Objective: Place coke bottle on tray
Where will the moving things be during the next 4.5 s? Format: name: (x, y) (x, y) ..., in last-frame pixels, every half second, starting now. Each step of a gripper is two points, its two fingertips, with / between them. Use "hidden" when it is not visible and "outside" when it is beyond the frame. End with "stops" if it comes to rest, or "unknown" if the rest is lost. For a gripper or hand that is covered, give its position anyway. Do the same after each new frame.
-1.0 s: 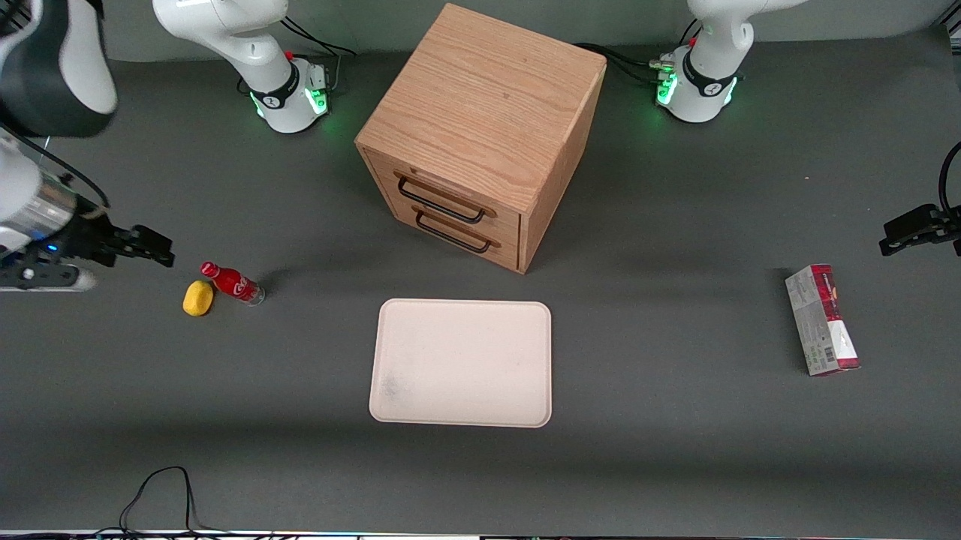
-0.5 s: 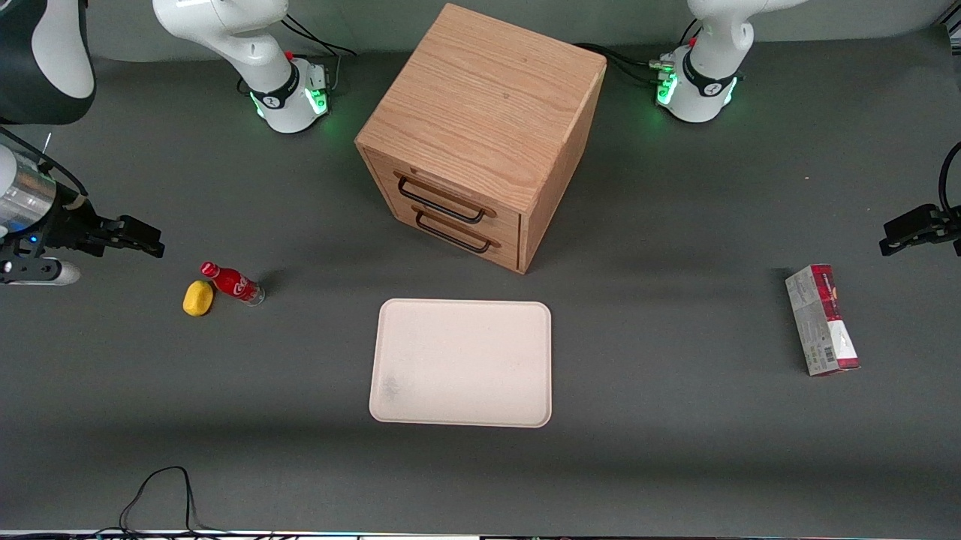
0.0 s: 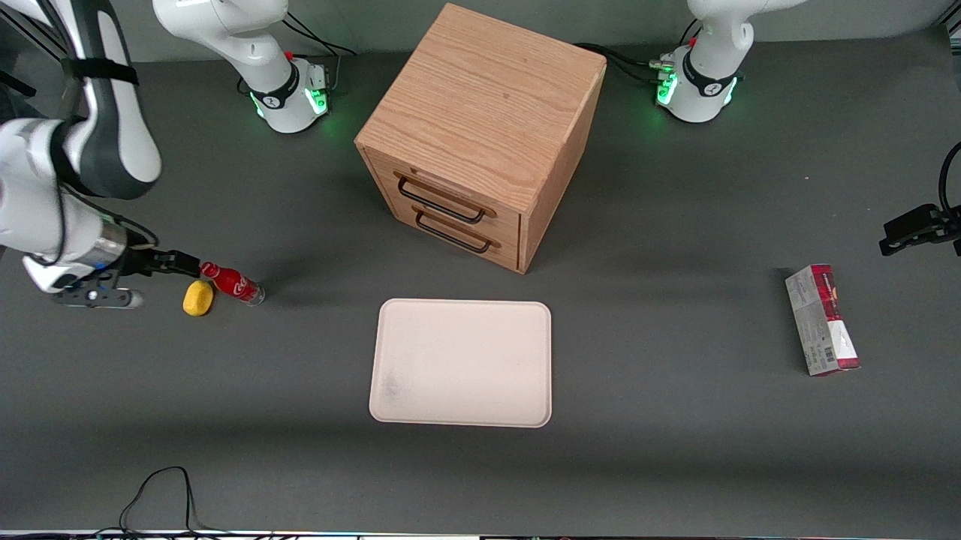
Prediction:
red coke bottle: (234, 283) (234, 283) (236, 287) (240, 297) (270, 318) (366, 365) (398, 382) stops
gripper: (154, 272)/(198, 274) (186, 271)/(227, 273) (202, 274)/(219, 274) (205, 288)/(219, 287) (226, 304)/(244, 302) (349, 362)/(365, 358) (372, 377)/(387, 374) (350, 382)/(394, 375) (202, 325)/(253, 329) (110, 209)/(161, 214)

